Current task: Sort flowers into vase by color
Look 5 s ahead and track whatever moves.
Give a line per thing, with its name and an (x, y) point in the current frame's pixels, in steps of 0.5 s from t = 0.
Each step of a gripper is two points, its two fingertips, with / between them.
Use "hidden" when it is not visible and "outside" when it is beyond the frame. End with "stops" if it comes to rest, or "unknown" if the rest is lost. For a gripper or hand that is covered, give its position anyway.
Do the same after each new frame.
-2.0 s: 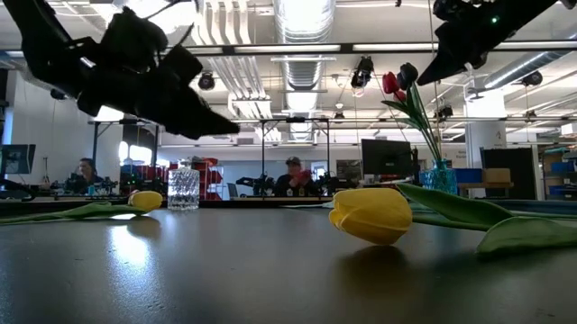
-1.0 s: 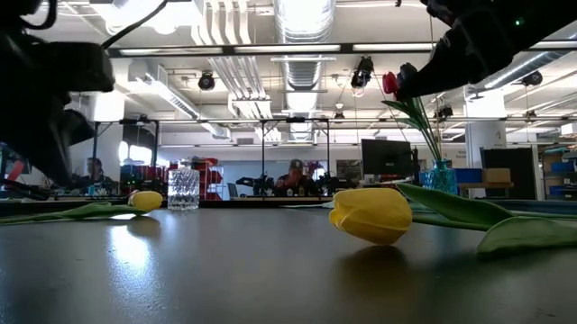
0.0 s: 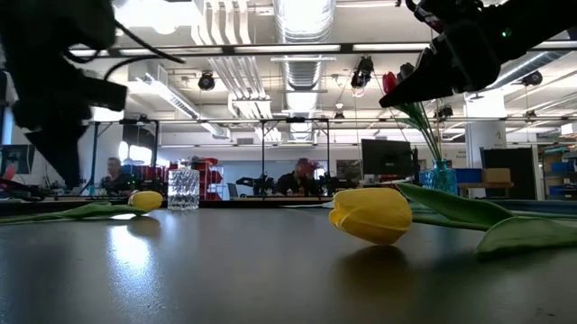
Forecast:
yellow tulip: (90, 210) (91, 210) (92, 210) (123, 166) (198, 56) (186, 58) (188, 71) (198, 86) (190, 74) (190, 94) (188, 114)
left gripper: (72, 190)/(79, 186) (77, 200)/(83, 197) (83, 210)/(88, 208) (120, 168)/(123, 165) (206, 47)/(204, 42) (187, 41)/(184, 38) (190, 54)/(187, 50) (199, 72)/(196, 69) (191, 54)/(188, 50) (191, 79)/(187, 75) (188, 104)/(185, 101)

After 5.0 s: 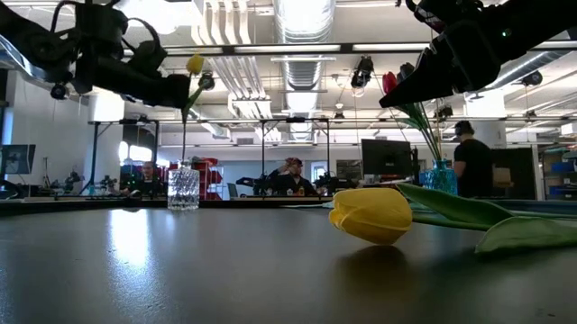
yellow tulip: (188, 114) (193, 115) (197, 116) (199, 116) stops
orange tulip: (455, 207) (455, 207) (455, 207) (455, 207) (455, 207) (455, 207) (455, 207) (455, 207) (443, 196) (413, 168) (344, 107)
left gripper: (188, 104)/(185, 101) (184, 107)/(186, 105) (180, 109)/(186, 107) (178, 103)/(181, 100) (176, 97)/(177, 93) (174, 92)/(173, 88) (175, 92)/(173, 88) (175, 93)/(173, 89) (175, 93)/(174, 88) (174, 88)/(173, 84) (164, 69)/(162, 65)
right gripper: (379, 103)/(381, 106) (379, 103)/(381, 106) (379, 107)/(382, 110) (379, 130)/(383, 132) (380, 153)/(385, 153) (389, 173)/(399, 173) (416, 186)/(437, 191) (419, 203)/(434, 206) (412, 194)/(417, 196) (381, 160)/(386, 163) (325, 97)/(327, 100)

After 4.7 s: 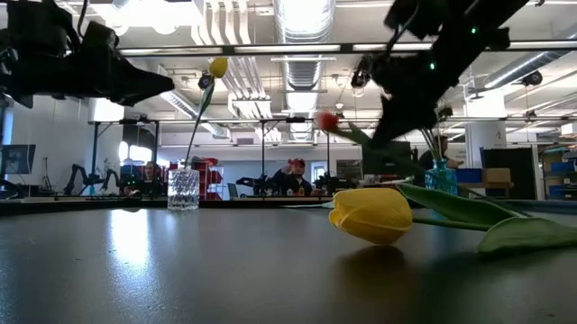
orange tulip: (401, 157) (307, 74) (221, 35) (186, 46) (185, 63) (188, 71) (190, 83) (192, 98) (195, 109) (193, 109) (191, 111)
left gripper: (174, 86)/(172, 82) (157, 58)/(155, 54) (148, 48)/(146, 45) (144, 55)/(142, 53) (142, 59)/(141, 57) stops
right gripper: (369, 147)/(373, 149) (296, 63)/(296, 66) (219, 24)/(215, 26) (186, 38)/(180, 40) (186, 56)/(180, 58) (189, 64)/(184, 65) (192, 75)/(186, 77) (192, 90)/(187, 92) (197, 100)/(183, 103) (195, 103)/(175, 104) (195, 108)/(178, 109)

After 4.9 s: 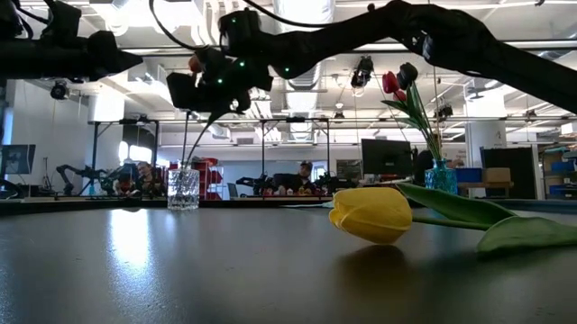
left gripper: (143, 60)/(142, 58) (143, 61)/(142, 58) (143, 61)/(142, 59) (144, 62)/(142, 59) (146, 61)/(144, 59) (145, 39)/(142, 35) (155, 34)/(152, 30) (232, 78)/(229, 74) (285, 121)/(281, 118) (294, 167)/(299, 164) (301, 162)/(310, 159)
right gripper: (195, 106)/(178, 107) (198, 114)/(179, 117) (202, 121)/(181, 126) (217, 160)/(206, 166) (239, 163)/(230, 168) (321, 123)/(315, 124) (363, 101)/(360, 102) (366, 104)/(362, 104) (371, 96)/(369, 96) (372, 96)/(369, 96) (377, 114)/(372, 114)

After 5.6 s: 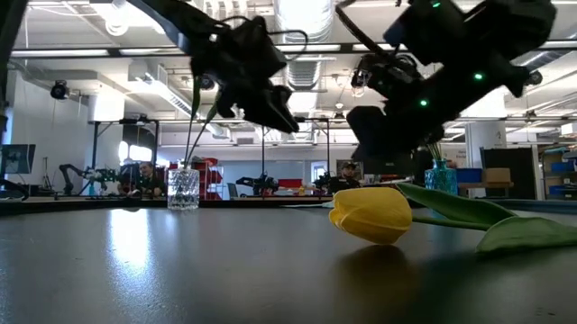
orange tulip: (356, 203) (356, 203) (345, 189) (318, 153) (305, 139) (303, 139) (300, 139) (301, 140) (286, 116) (258, 74) (209, 40)
left gripper: (290, 133)/(299, 130) (260, 110)/(266, 106) (252, 117)/(259, 113) (274, 141)/(284, 136) (289, 148)/(299, 143) (299, 144)/(307, 139) (310, 140)/(315, 135) (313, 139)/(318, 134) (296, 113)/(300, 108) (268, 69)/(271, 64) (222, 14)/(225, 9)
right gripper: (367, 157)/(352, 158) (362, 186)/(343, 187) (359, 186)/(345, 187) (351, 142)/(343, 143) (344, 123)/(340, 123) (339, 119)/(335, 119) (335, 115)/(330, 116) (331, 110)/(327, 111) (336, 99)/(330, 99) (347, 85)/(339, 84) (354, 89)/(346, 89)

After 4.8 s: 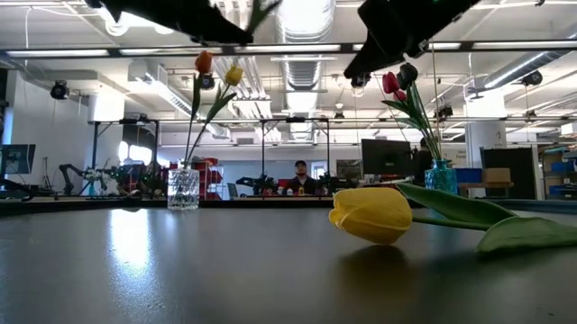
orange tulip: (242, 50) (185, 30) (173, 33) (184, 59) (194, 85) (194, 94) (195, 103) (198, 121) (202, 123) stops
left gripper: (251, 43)/(253, 38) (190, 5)/(190, 4) (176, 25)/(172, 23) (186, 55)/(182, 52) (195, 76)/(191, 72) (196, 84)/(192, 81) (197, 93)/(193, 89) (191, 94)/(200, 91) (185, 86)/(194, 84) (183, 76)/(188, 72) (186, 80)/(187, 75)
right gripper: (353, 76)/(343, 75) (355, 94)/(347, 94) (355, 97)/(348, 97) (355, 97)/(348, 97) (355, 97)/(348, 97) (355, 97)/(348, 97) (355, 97)/(348, 97) (355, 97)/(348, 97) (357, 102)/(349, 102) (374, 121)/(367, 120) (414, 148)/(407, 145)

